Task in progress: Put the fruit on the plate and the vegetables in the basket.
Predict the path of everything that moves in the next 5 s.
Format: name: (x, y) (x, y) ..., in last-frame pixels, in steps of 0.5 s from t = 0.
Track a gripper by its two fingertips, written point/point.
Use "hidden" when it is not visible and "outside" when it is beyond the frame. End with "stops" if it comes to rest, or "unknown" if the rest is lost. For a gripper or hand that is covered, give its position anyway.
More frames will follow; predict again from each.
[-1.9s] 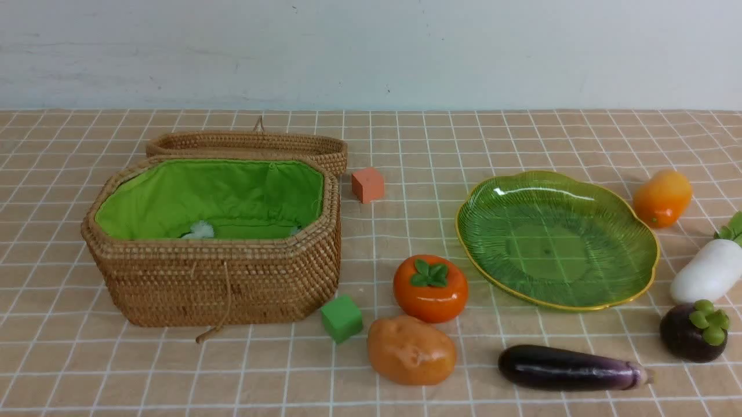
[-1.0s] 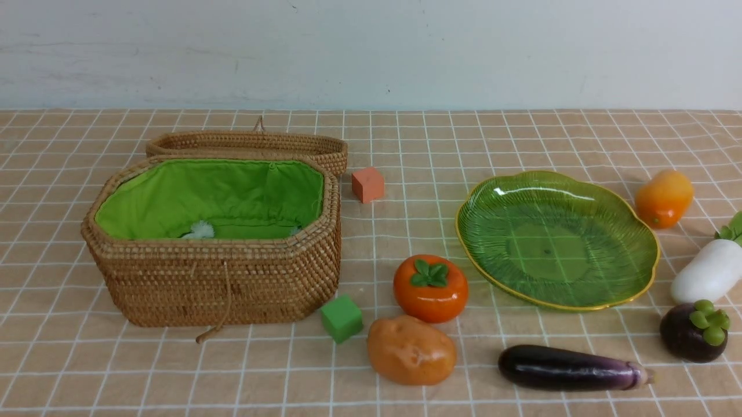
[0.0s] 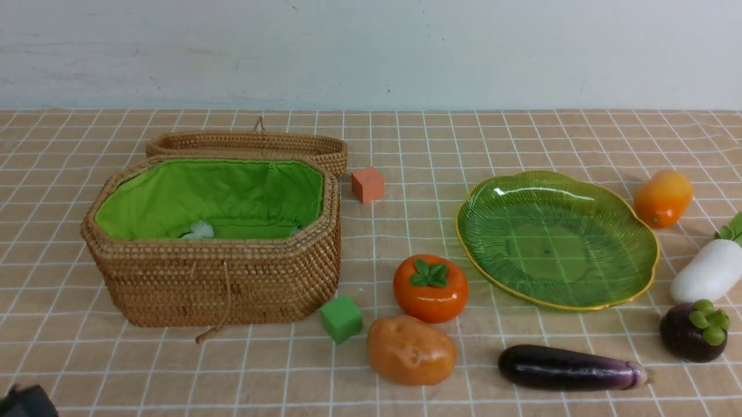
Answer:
brown potato: (412, 350) (412, 350) (412, 350) (412, 350) (412, 350) (409, 358) (407, 374) (407, 371) (386, 228) (224, 176) (201, 220)
robot's left gripper: (36, 400)/(36, 400) outside outside (375, 381)/(375, 386) (421, 314)/(421, 377) (419, 329)/(415, 384) (417, 344)/(417, 407) (417, 351)/(416, 410) (379, 206)/(397, 275) (231, 145)/(254, 201) (223, 127)/(254, 187)

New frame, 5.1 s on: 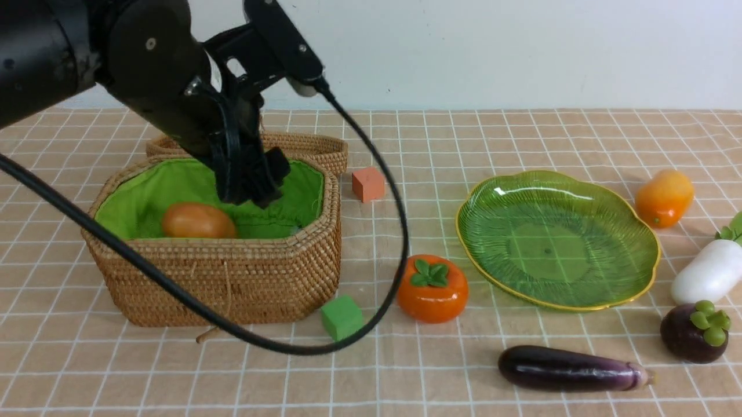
brown potato: (198, 226) (182, 244) stops
orange persimmon: (430, 288) (430, 288) hidden hidden (580, 189) (573, 230) (570, 255) (570, 262) stops
purple eggplant: (573, 368) (573, 368) (573, 368) (573, 368) (573, 368) (573, 368) (573, 368) (573, 368) (573, 368) (573, 369) (550, 351)
robot's left gripper: (242, 134)/(278, 185) (436, 293)/(441, 302) (441, 270)/(462, 324) (423, 263)/(439, 304) (546, 157)/(583, 194) (568, 221)/(599, 261) (519, 168)/(561, 199) (384, 120)/(384, 120) (144, 407)/(144, 407) outside outside
robot's right gripper: outside outside outside outside outside outside outside outside (606, 384)/(611, 370) (563, 391)/(565, 339) (560, 404)/(559, 366)

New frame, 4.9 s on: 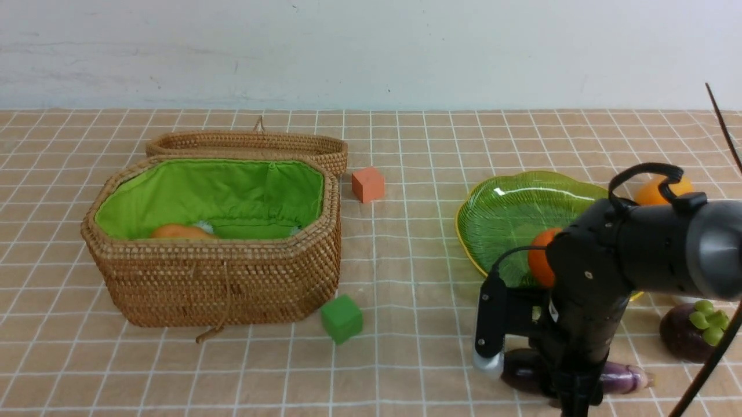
purple eggplant: (573, 373) (403, 207) (254, 177) hidden hidden hidden hidden hidden hidden hidden hidden
dark purple mangosteen: (694, 331) (694, 331) (694, 331) (694, 331) (694, 331) (694, 331) (683, 326) (660, 213) (611, 218) (562, 219) (532, 217)
white radish with green leaves: hidden (712, 268) (712, 268) (712, 268) (712, 268) (712, 268) (712, 268) (712, 268) (712, 268) (711, 266) (713, 234)
robot's left gripper: outside (103, 415)/(103, 415) (101, 403)/(101, 403) (92, 373)/(92, 374) (93, 372)/(94, 373) (102, 380)/(103, 382) (102, 370)/(103, 372) (89, 314)/(91, 317) (86, 305)/(88, 308) (136, 356)/(138, 359) (134, 353)/(136, 357)
robot's right gripper: (560, 405)/(559, 364) (426, 288)/(446, 253) (193, 155)/(219, 123) (353, 136)/(388, 94) (707, 222)/(713, 221) (669, 322)/outside (656, 331)/(710, 336) (634, 213)/(685, 227) (599, 211)/(654, 222) (717, 234)/outside (683, 281)/(725, 298)

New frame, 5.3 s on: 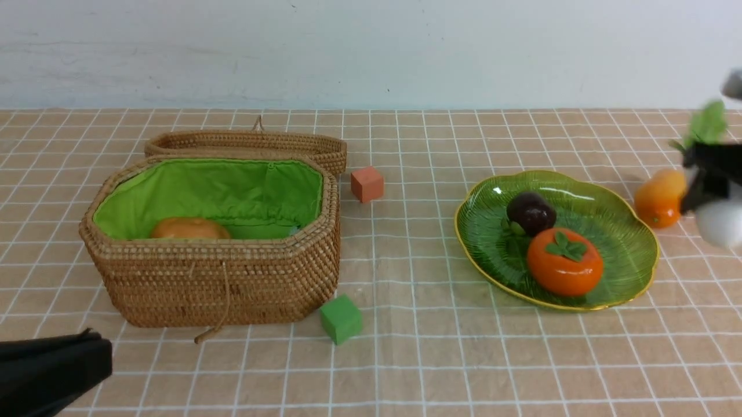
white radish with green leaves: (718, 190) (290, 141) (235, 207) (242, 226) stops
yellow-orange mango: (663, 198) (663, 198) (663, 198) (663, 198) (663, 198) (669, 188) (675, 176) (661, 191) (622, 235) (611, 241) (607, 242)
robot's left gripper: (104, 352)/(107, 355) (58, 315)/(61, 316) (68, 295)/(71, 297) (75, 280)/(78, 283) (75, 280)/(78, 282) (75, 280)/(78, 282) (75, 280)/(78, 282) (72, 266)/(76, 269) (74, 258)/(79, 261) (12, 331)/(12, 331) (23, 392)/(23, 392)
robot's right gripper: (672, 203)/(719, 214) (228, 148)/(256, 113) (290, 165)/(330, 130) (686, 146)/(686, 146) (705, 202)/(741, 214) (649, 171)/(696, 194) (636, 191)/(676, 208) (601, 186)/(648, 192) (602, 205)/(662, 210) outside outside

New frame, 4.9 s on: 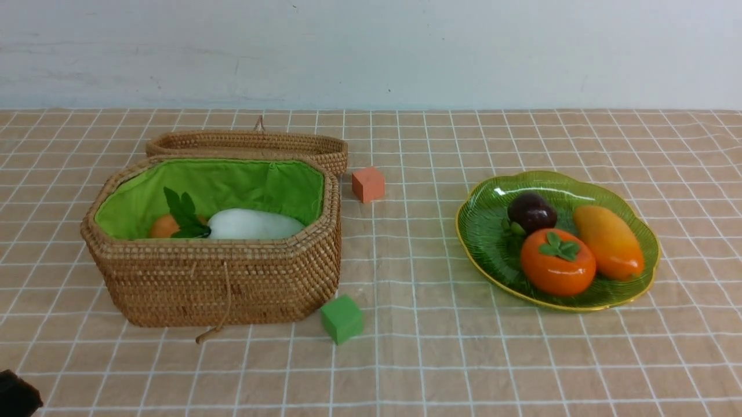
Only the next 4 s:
robot's left gripper: (20, 390)/(21, 390) (27, 404)/(28, 405) outside outside outside (19, 379)/(19, 379) outside stops

